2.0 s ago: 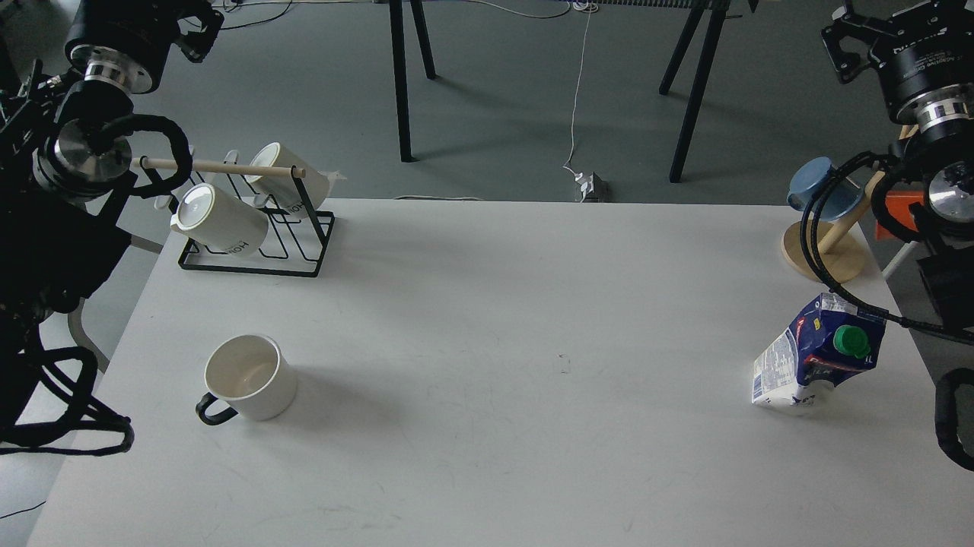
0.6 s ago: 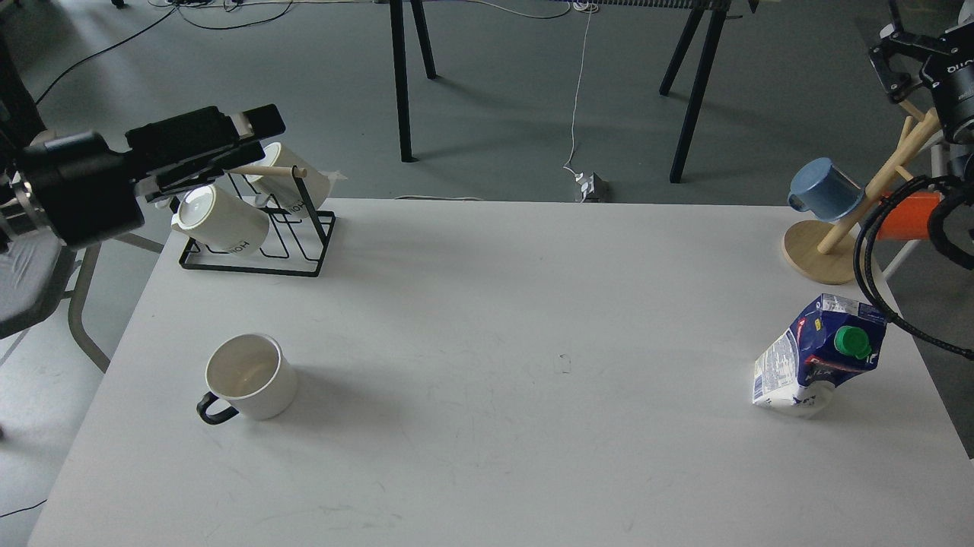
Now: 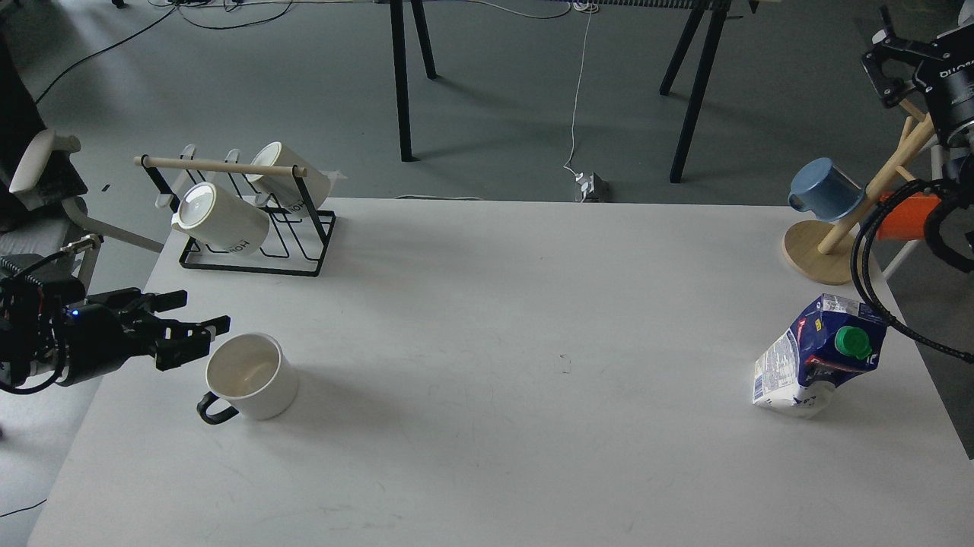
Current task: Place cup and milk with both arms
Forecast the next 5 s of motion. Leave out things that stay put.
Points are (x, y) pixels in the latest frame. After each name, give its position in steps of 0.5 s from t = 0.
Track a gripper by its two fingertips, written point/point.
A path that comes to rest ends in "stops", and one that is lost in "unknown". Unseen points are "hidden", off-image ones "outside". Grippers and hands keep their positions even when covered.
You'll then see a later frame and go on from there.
white mug with black handle: (250, 378) (248, 378) (241, 377) (307, 329) (454, 322) (556, 372) (566, 391) stops
robot's left gripper: (221, 326)/(181, 304) (234, 359)/(208, 339) (219, 354)/(217, 353) (273, 306)/(272, 305) (458, 285)/(457, 284) (551, 342)/(550, 340) (564, 369)/(557, 356) (601, 318)/(574, 281) (587, 38)/(537, 23) outside outside/(239, 33)
robot's right gripper: outside/(882, 14) outside/(871, 24) outside/(869, 27) outside/(865, 33) outside/(930, 30) outside/(972, 51) outside/(967, 59) outside outside outside outside/(957, 342)

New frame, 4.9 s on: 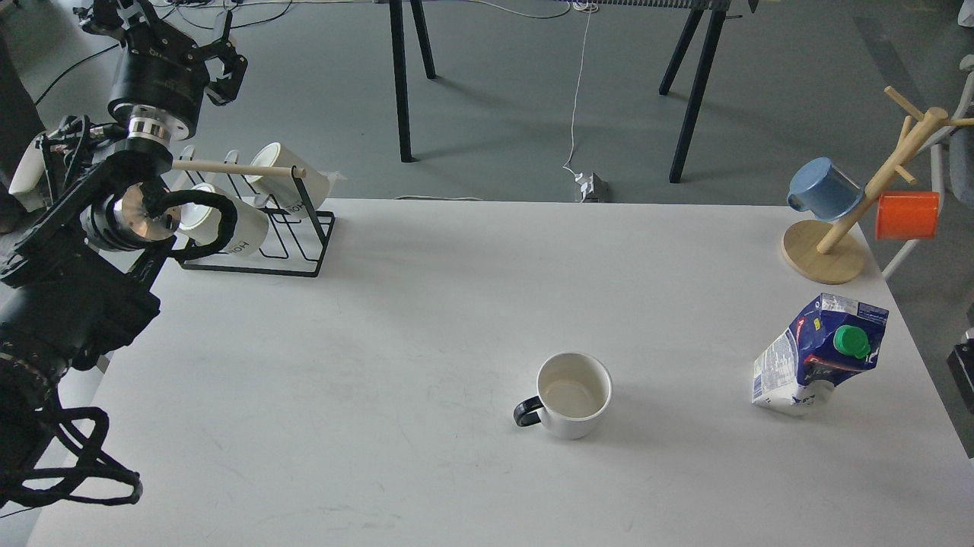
blue and white milk carton with green cap: (817, 356) (817, 356) (817, 356) (817, 356) (812, 352) (806, 348) (728, 350) (654, 343) (637, 346) stops
robot's left gripper: outside/(239, 28) outside/(234, 37) outside/(241, 49) outside/(232, 47) outside/(221, 43) outside/(222, 44) outside/(217, 45) outside/(222, 54) stops
robot's right gripper: outside (908, 401)/(827, 400) (845, 410)/(771, 411) (843, 385)/(768, 388) (839, 361)/(776, 362) (811, 353)/(783, 353) (739, 346)/(713, 350) (652, 342)/(625, 351) (654, 351)/(608, 367) (667, 357)/(606, 378) (665, 389)/(605, 413)

